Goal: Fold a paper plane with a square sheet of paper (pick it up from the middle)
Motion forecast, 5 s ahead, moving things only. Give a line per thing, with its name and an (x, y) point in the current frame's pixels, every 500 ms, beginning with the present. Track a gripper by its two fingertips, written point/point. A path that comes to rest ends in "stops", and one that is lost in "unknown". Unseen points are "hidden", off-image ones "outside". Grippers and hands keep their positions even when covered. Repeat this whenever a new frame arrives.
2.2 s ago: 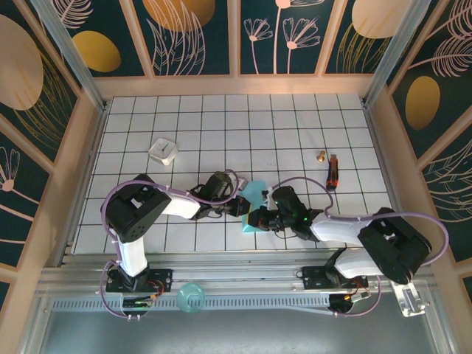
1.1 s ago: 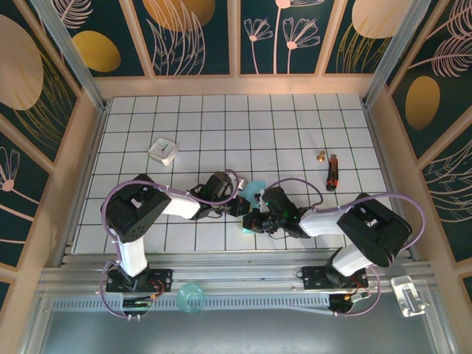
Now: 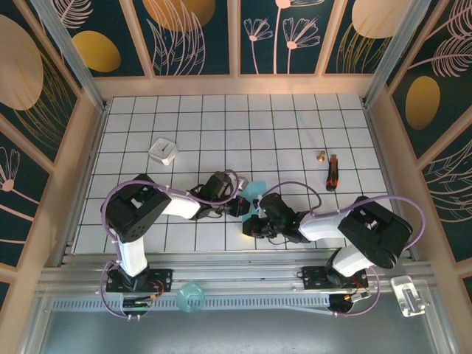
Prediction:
robot's left gripper: (249, 207)/(249, 208) (249, 207)/(249, 207) (249, 207)/(250, 207) (249, 207)/(250, 207) (249, 207)/(250, 207) (250, 207)/(250, 207) (250, 207)/(250, 207) (250, 207)/(250, 207) (249, 206)/(251, 207) (245, 205)/(248, 206) (254, 220)/(255, 220)
robot's right gripper: (243, 231)/(243, 231) (243, 234)/(243, 234) (250, 218)/(250, 218) (246, 220)/(246, 220) (248, 221)/(248, 221) (252, 213)/(252, 213) (255, 213)/(255, 213) stops

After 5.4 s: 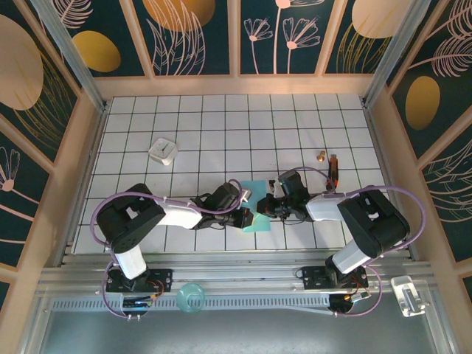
robot's left gripper: (252, 220)/(252, 220) (252, 220)/(252, 220) (252, 219)/(253, 220) (253, 221)/(253, 221) (251, 224)/(251, 224) (245, 231)/(246, 231) stops
robot's right gripper: (257, 210)/(257, 210) (256, 209)/(257, 209) (256, 210)/(256, 210) (256, 210)/(256, 210) (256, 210)/(256, 210) (256, 210)/(256, 210) (255, 210)/(255, 210) (255, 209)/(255, 209) (250, 211)/(250, 211) (248, 222)/(248, 222) (247, 222)/(247, 222)

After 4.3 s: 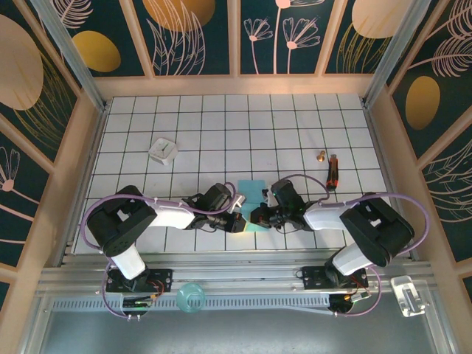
robot's left gripper: (244, 227)/(245, 227) (244, 227)/(245, 227) (244, 228)/(244, 228) (244, 228)/(244, 228) (244, 228)/(244, 229) (244, 229)/(244, 229) (244, 228)/(245, 228) (246, 206)/(252, 207) (249, 203)/(249, 203) stops
robot's right gripper: (250, 221)/(250, 221) (248, 222)/(248, 222) (248, 222)/(248, 222) (252, 214)/(252, 214) (257, 208)/(257, 208) (260, 205)/(260, 205) (266, 198)/(266, 198) (271, 194)/(274, 195) (265, 211)/(272, 213) (263, 220)/(270, 222) (262, 219)/(269, 221)

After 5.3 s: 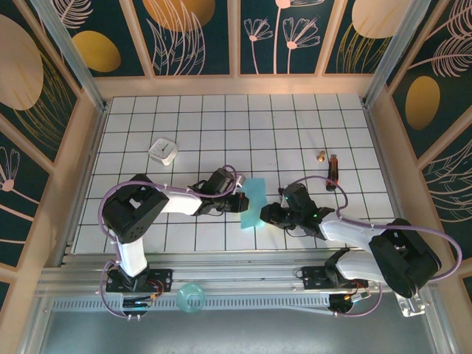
light blue folded paper: (253, 203) (253, 202) (253, 203) (254, 202) (255, 200) hidden (245, 197) stops
robot's left gripper: (248, 205)/(248, 205) (248, 205)/(248, 205) (248, 206)/(248, 206) (248, 206)/(248, 206) (247, 205)/(253, 205) (220, 160)/(230, 159) (198, 169)/(209, 165) (220, 185)/(225, 183) (237, 181)/(240, 180) (238, 184)/(242, 183) (239, 184)/(242, 183)
robot's right gripper: (261, 215)/(267, 218) (259, 211)/(265, 213) (265, 217)/(268, 218) (265, 220)/(266, 221) (267, 217)/(267, 217) (268, 184)/(268, 184) (248, 214)/(248, 214) (240, 219)/(240, 219) (237, 219)/(238, 219) (236, 217)/(238, 217) (239, 220)/(241, 218)

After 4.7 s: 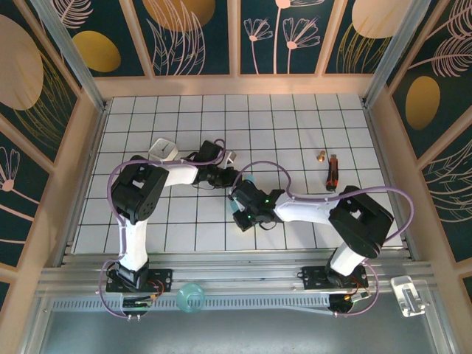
robot's right gripper: (239, 220)/(241, 219) (238, 219)/(241, 217) (240, 220)/(243, 217) (241, 215)/(242, 214) (243, 206)/(243, 206) (246, 207)/(246, 206) stops

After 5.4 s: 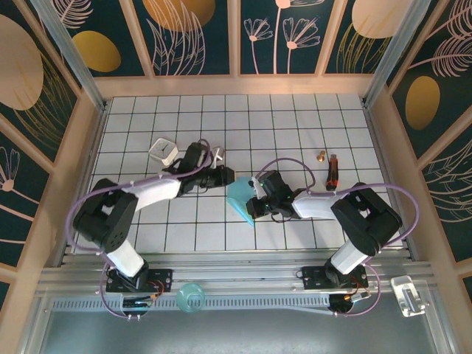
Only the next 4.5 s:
robot's left gripper: (232, 178)/(235, 178) (238, 214)/(238, 214) (247, 220)/(247, 220) (250, 220)/(250, 220) (250, 219)/(250, 219) (250, 220)/(250, 220) (250, 221)/(251, 221) (251, 222)/(251, 222) (251, 221)/(252, 221) (241, 201)/(241, 201)

